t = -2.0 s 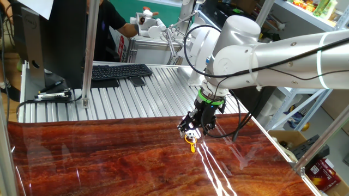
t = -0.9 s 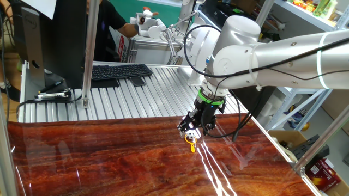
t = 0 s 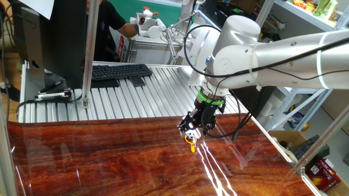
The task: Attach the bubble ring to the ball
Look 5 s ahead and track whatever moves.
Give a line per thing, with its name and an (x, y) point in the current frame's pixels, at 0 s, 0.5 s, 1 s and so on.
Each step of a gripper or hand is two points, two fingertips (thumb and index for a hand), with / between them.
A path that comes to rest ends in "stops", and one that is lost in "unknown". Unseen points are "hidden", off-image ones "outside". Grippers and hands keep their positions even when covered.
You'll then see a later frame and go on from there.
gripper: (181, 138)/(203, 135) (181, 137)/(202, 136) (186, 140)/(196, 140) (191, 140)/(191, 140) (192, 141)/(192, 141) (194, 142)/(194, 142) (195, 145)/(195, 145) stops

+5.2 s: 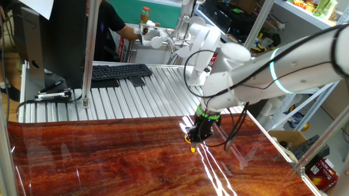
human hand on the right: (141, 32)/(145, 34) (142, 31)/(145, 34) (142, 31)/(146, 34) (143, 31)/(146, 34) (143, 31)/(146, 33) (143, 30)/(147, 33) (144, 30)/(147, 33) (145, 29)/(148, 32) (146, 26)/(150, 29) (147, 24)/(151, 27) (147, 23)/(150, 26)
gripper: (193, 147)/(193, 147) (193, 146)/(193, 146) (193, 144)/(193, 144) (194, 141)/(194, 141) stops

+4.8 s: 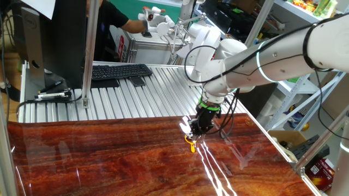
gripper: (194, 140)/(194, 140) (195, 140)/(195, 140) (194, 141)/(194, 141) (192, 142)/(192, 142) (193, 143)/(193, 143) (192, 143)/(193, 143) (190, 144)/(194, 144) stops

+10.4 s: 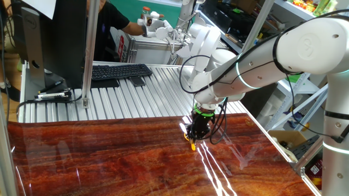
yellow bubble ring: (190, 140) (191, 140) (191, 139) (192, 138) (193, 137) (190, 137) (186, 135) (181, 136) (178, 137) (176, 140) (176, 142)
human hand on the right: (146, 27)/(149, 30) (146, 27)/(149, 30) (146, 26)/(149, 29) (146, 26)/(149, 29) (146, 25)/(149, 28) (145, 24)/(148, 27) (142, 23)/(145, 26) (139, 24)/(142, 26) (137, 24)/(140, 27) (136, 26)/(139, 28) (135, 27)/(139, 29)
gripper: (192, 144)/(193, 144) (192, 143)/(194, 143) (192, 143)/(194, 143) (193, 142)/(195, 142) (194, 141)/(196, 141) (190, 139)/(192, 139) (185, 139)/(187, 139) (180, 140)/(182, 140) (177, 141)/(179, 141) (176, 143)/(178, 143) (175, 144)/(177, 144)

